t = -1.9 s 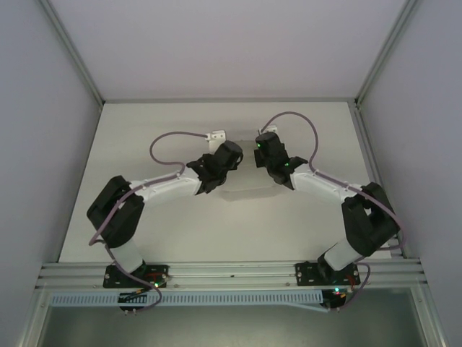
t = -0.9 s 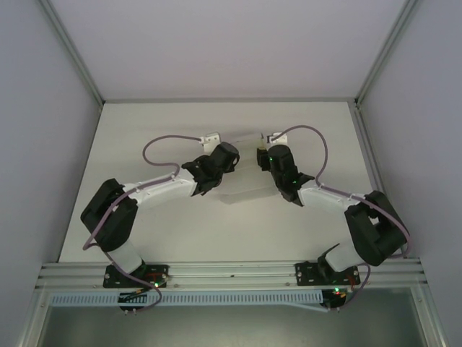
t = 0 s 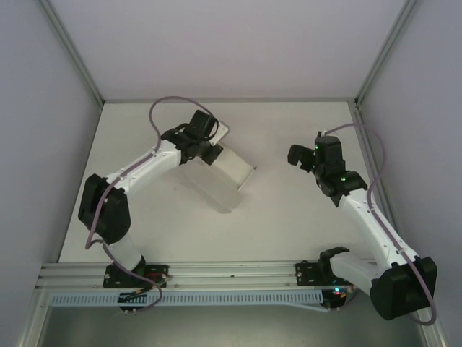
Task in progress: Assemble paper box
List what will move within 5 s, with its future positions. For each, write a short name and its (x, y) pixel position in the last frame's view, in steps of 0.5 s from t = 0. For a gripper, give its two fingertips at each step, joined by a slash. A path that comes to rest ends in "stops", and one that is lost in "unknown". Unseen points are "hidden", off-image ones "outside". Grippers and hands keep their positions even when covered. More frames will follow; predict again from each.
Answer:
white paper box: (219, 174) (220, 184) (232, 184) (236, 184) (237, 184) (235, 180) (235, 177) (236, 175) (236, 175) (236, 174) (238, 171)
robot's left gripper: (215, 147)/(215, 147) (233, 155)/(233, 155) (251, 172)/(251, 174) (262, 150)/(257, 175) (179, 108)/(210, 119) (178, 159)/(204, 157) (173, 159)/(199, 155) (186, 155)/(211, 157) (199, 147)/(216, 155) (208, 149)/(217, 155) (214, 153)/(214, 153)
robot's right gripper: (295, 149)/(320, 156) (298, 162)/(324, 169) (306, 166)/(332, 174) (299, 169)/(324, 174) (254, 167)/(272, 163) (247, 175)/(255, 172) (257, 181)/(257, 181) (249, 174)/(267, 172) (256, 151)/(272, 142) (257, 157)/(262, 153) (260, 156)/(260, 156)

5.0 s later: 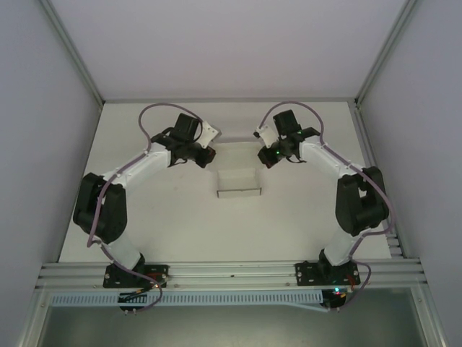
white paper box: (238, 171) (235, 160) (240, 161) (241, 171) (240, 179) (240, 181) (242, 183) (243, 184) (242, 185) (238, 187) (238, 188)
robot's left gripper: (214, 153)/(214, 153) (218, 142)/(218, 142) (222, 144)/(222, 144) (222, 160)/(223, 160) (214, 162)/(238, 166) (205, 160)/(226, 153) (213, 178)/(226, 172) (221, 179)/(231, 175) (225, 177)/(229, 176) (221, 177)/(221, 177) (220, 177)/(220, 177)
robot's right gripper: (260, 156)/(260, 156) (258, 150)/(258, 150) (258, 153)/(258, 153) (260, 162)/(260, 162) (262, 170)/(262, 170) (260, 173)/(260, 173) (260, 187)/(265, 186) (253, 200)/(275, 193) (261, 178)/(285, 178) (255, 177)/(275, 181) (248, 181)/(261, 186)

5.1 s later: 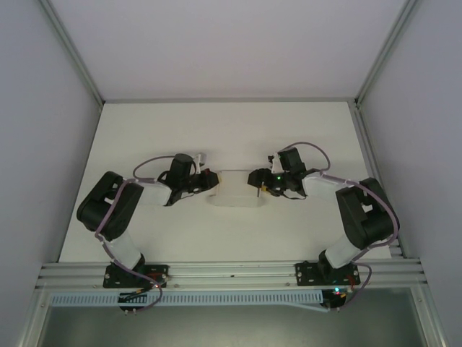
white paper box: (238, 188) (235, 184) (249, 183) (249, 186) (248, 186) (246, 185) (239, 183) (232, 182) (233, 185) stops
robot's left gripper: (220, 177)/(220, 177) (216, 165)/(232, 163) (252, 171)/(262, 198) (240, 169)/(247, 197) (241, 171)/(247, 196) (242, 177)/(245, 189) (237, 177)/(239, 187) (229, 178)/(232, 188) (231, 179)/(234, 191) stops
robot's right gripper: (248, 181)/(258, 186) (250, 178)/(255, 181) (261, 172)/(266, 177) (264, 181)/(268, 188) (263, 179)/(266, 187) (262, 178)/(265, 186) (269, 168)/(281, 189) (272, 150)/(284, 151) (254, 163)/(261, 157) (252, 171)/(258, 165) (254, 167)/(254, 167)

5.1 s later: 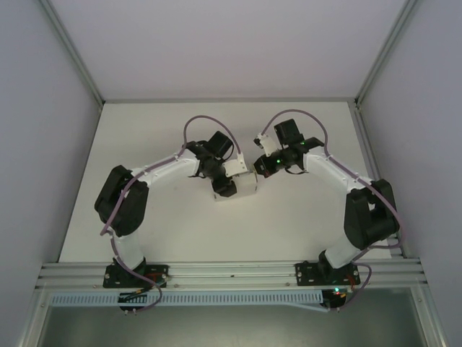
robot's left gripper: (230, 178)/(234, 189) (231, 177)/(236, 187) (231, 177)/(236, 188) (228, 160)/(242, 179) (203, 163)/(222, 175) (206, 166)/(212, 169) (210, 169)/(210, 169) (211, 170)/(211, 170) (212, 173)/(212, 173) (219, 186)/(219, 186) (220, 187)/(225, 187)
robot's right gripper: (254, 167)/(254, 167) (254, 169)/(254, 169) (255, 174)/(255, 174) (256, 172)/(256, 172) (253, 171)/(253, 171) (251, 171)/(251, 171) (251, 172)/(251, 172) (252, 176)/(252, 176) (252, 177)/(253, 177) (258, 179)/(259, 179) (260, 179)/(260, 179)

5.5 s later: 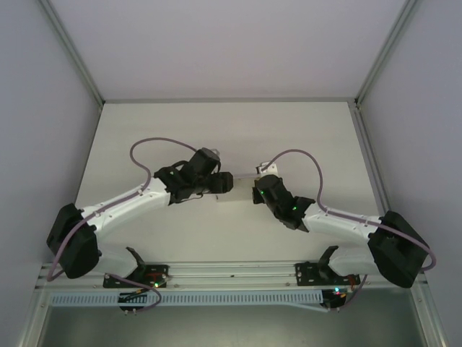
robot's left gripper: (214, 179)/(230, 178) (214, 177)/(224, 176) (216, 178)/(216, 178) (217, 180)/(217, 180) (220, 179)/(220, 179) (221, 179)/(221, 179) (221, 180)/(226, 181) (209, 170)/(232, 170) (210, 172)/(224, 169) (221, 176)/(223, 176) (221, 177)/(221, 177)
robot's right gripper: (258, 179)/(258, 179) (257, 179)/(257, 179) (257, 179)/(257, 179) (255, 183)/(261, 182) (242, 170)/(267, 165) (260, 175)/(275, 177) (262, 178)/(269, 180) (261, 178)/(267, 180) (260, 177)/(266, 179) (260, 179)/(266, 180) (258, 181)/(261, 180)

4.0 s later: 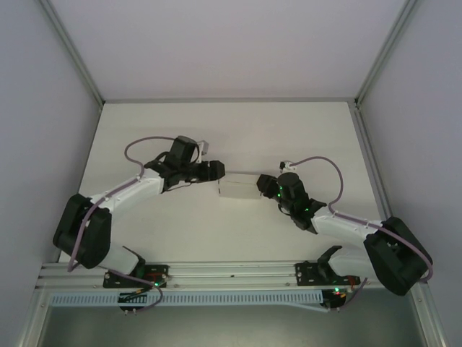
robot's left gripper: (210, 172)/(224, 169) (221, 176)/(223, 176) (221, 177)/(221, 177) (221, 175)/(221, 175) (219, 167)/(229, 167) (195, 139)/(218, 138) (160, 147)/(186, 142) (158, 159)/(184, 154) (153, 162)/(178, 155) (152, 163)/(178, 157) (146, 159)/(172, 153)
robot's right gripper: (260, 177)/(266, 179) (260, 179)/(266, 180) (258, 181)/(261, 180) (258, 179)/(260, 179) (256, 175)/(266, 174) (241, 161)/(262, 148) (242, 186)/(253, 166) (241, 183)/(242, 175) (245, 180)/(245, 171) (247, 192)/(246, 174) (253, 172)/(268, 148)

